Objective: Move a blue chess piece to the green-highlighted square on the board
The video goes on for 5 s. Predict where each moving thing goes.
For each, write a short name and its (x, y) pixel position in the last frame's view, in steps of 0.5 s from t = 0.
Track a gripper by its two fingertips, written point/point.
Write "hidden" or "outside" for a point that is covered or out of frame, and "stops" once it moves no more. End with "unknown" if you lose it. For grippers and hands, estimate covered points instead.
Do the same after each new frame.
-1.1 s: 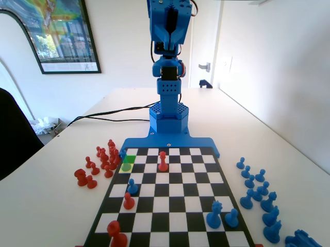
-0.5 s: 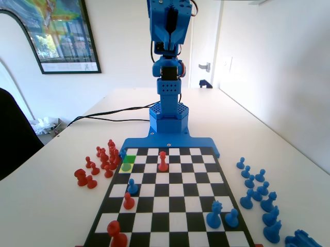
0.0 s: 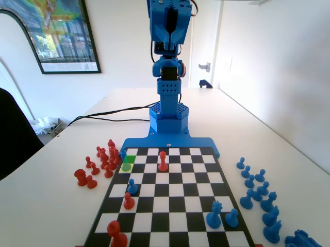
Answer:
gripper: (165, 62)/(167, 62) (165, 62)/(167, 62) (165, 61)/(165, 61) (167, 50)/(167, 50) (141, 61)/(141, 61) (110, 99)/(110, 99) (111, 143)/(111, 143) (118, 158)/(126, 157) (120, 161)/(127, 160) (119, 163)/(126, 162) (119, 166)/(127, 165)

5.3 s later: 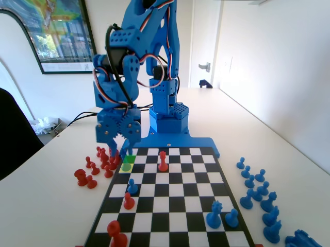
blue chess piece: (125, 162) (125, 162) (125, 162) (128, 154) (129, 152) (129, 153) stops
gripper: (119, 168)/(128, 168) (122, 170)/(130, 169) (122, 171)/(125, 171) (125, 164)/(128, 163) (125, 162)/(127, 161) (127, 161)/(129, 161) (127, 163)/(133, 162) (125, 157)/(135, 156) (122, 143)/(122, 143) (154, 94)/(154, 94) (170, 69)/(170, 69)

